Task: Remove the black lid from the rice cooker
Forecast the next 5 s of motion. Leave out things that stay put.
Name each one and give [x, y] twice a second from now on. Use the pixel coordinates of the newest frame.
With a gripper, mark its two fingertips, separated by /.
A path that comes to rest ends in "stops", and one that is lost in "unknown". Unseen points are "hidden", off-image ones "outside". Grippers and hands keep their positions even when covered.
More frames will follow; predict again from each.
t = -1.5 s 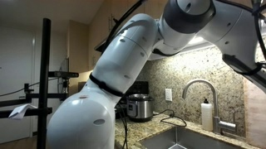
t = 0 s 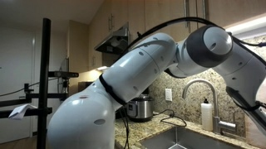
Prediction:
gripper: outside outside outside outside outside outside outside outside outside outside [228, 120]/[251, 126]

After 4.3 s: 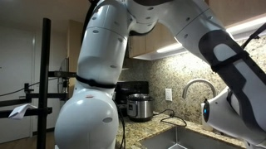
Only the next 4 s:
gripper: outside [249, 128]/outside [226, 120]/[248, 125] [200, 124]/[217, 129] [175, 133]/[191, 137] [178, 135]/[195, 141] [180, 131]/[197, 137] [178, 131]/[198, 134] [163, 138]/[182, 140]

